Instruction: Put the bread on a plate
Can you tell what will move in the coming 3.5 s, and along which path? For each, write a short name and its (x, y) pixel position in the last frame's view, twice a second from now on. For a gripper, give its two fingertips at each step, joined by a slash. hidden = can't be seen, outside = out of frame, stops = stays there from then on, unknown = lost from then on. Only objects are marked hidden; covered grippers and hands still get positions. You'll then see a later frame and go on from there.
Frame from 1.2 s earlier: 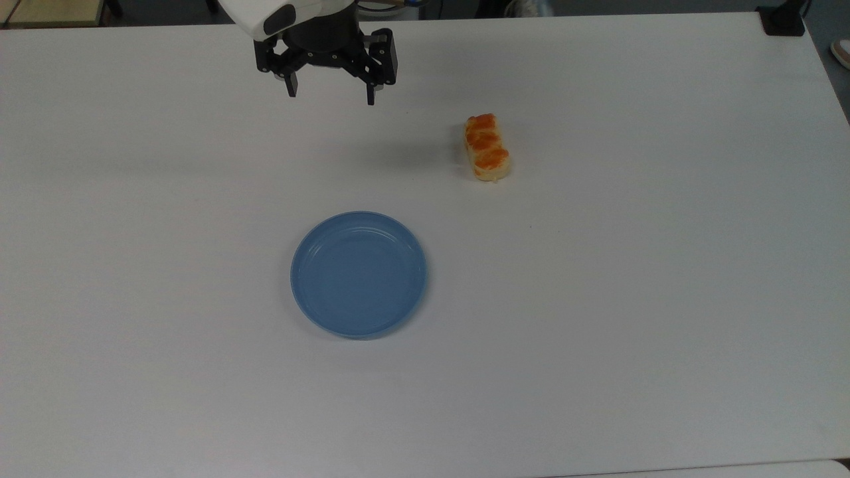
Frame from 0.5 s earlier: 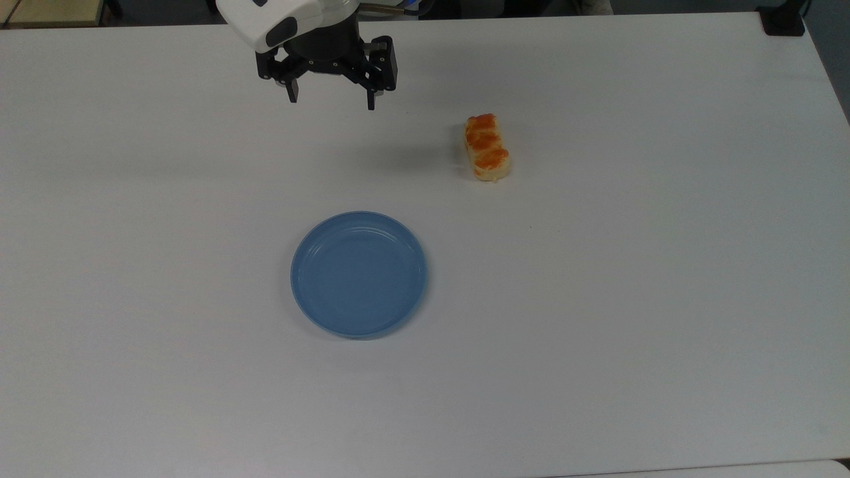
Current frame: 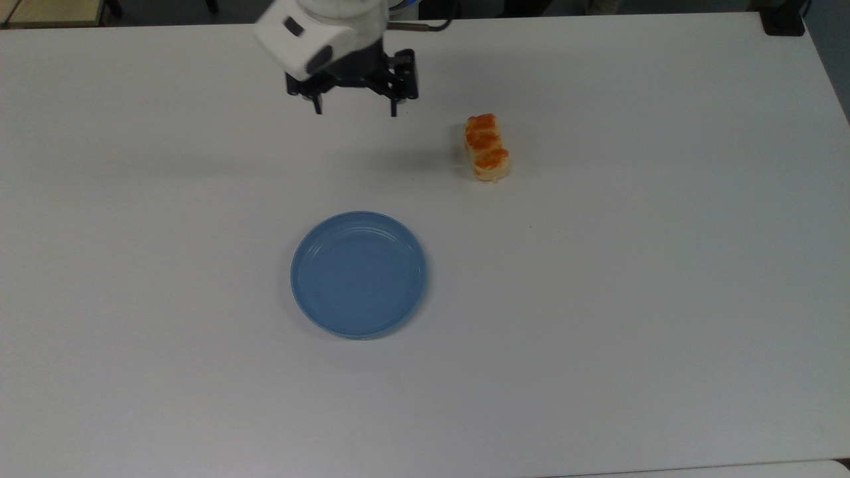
golden bread roll: (487, 147) (487, 147) (487, 147) (487, 147) (479, 165) (389, 202) (358, 257) (352, 271)
gripper: (326, 108)/(393, 110) (418, 127)/(477, 119) (465, 135)/(516, 122) (462, 145)/(506, 134) (470, 160)/(487, 156) (382, 198)/(403, 196) (343, 250)/(373, 249) (327, 257)/(387, 259)

